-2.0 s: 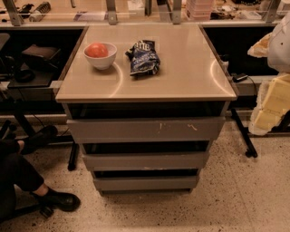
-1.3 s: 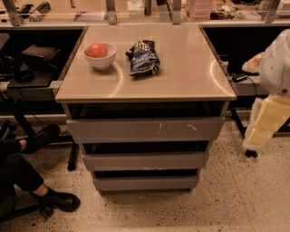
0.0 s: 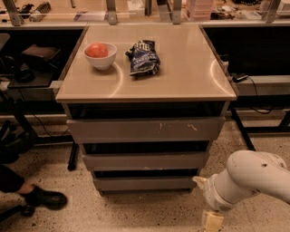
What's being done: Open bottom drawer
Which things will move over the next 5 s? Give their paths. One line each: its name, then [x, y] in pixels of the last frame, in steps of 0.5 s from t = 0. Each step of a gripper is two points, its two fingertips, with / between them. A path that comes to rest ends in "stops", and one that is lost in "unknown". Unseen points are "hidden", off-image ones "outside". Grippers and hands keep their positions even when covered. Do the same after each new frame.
white gripper with yellow fingers: [193, 179]/[208, 230] [190, 181]/[202, 230] [179, 184]/[189, 230] [170, 183]/[176, 230] [171, 175]/[173, 222] [172, 170]/[171, 217] [175, 172]/[172, 217] [171, 176]/[168, 219] [167, 175]/[164, 214] [165, 174]/[160, 210] [167, 176]/[161, 212]

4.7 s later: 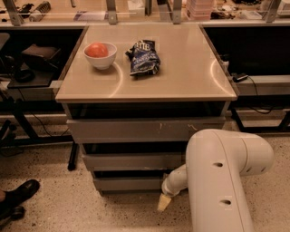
white gripper with yellow fingers: [165, 174]/[160, 210] [169, 177]/[161, 213] [170, 176]/[161, 211] [169, 173]/[161, 206] [169, 171]/[161, 201] [170, 171]/[161, 201] [173, 172]/[163, 204] [175, 174]/[164, 208] [175, 174]/[164, 208] [175, 175]/[165, 206] [175, 175]/[166, 197]

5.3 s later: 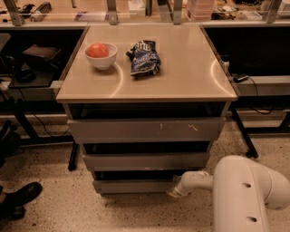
gray drawer: [146, 183] [146, 184] [146, 185] [146, 186] [146, 186] [146, 188] [146, 188] [146, 190] [146, 190] [146, 192] [145, 193]
white gripper with yellow fingers: [174, 176]/[167, 192] [174, 179]/[169, 191] [173, 180]/[169, 192] [173, 181]/[169, 192] [171, 183]/[168, 193] [172, 188]/[168, 198] [172, 188]/[168, 198] [171, 191]/[167, 201] [171, 192]/[168, 202] [171, 196]/[167, 207] [170, 198]/[166, 208]

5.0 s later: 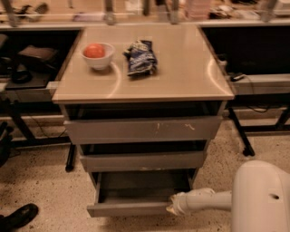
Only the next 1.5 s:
white gripper with yellow fingers: [170, 198]/[166, 208] [171, 202]/[169, 212] stops

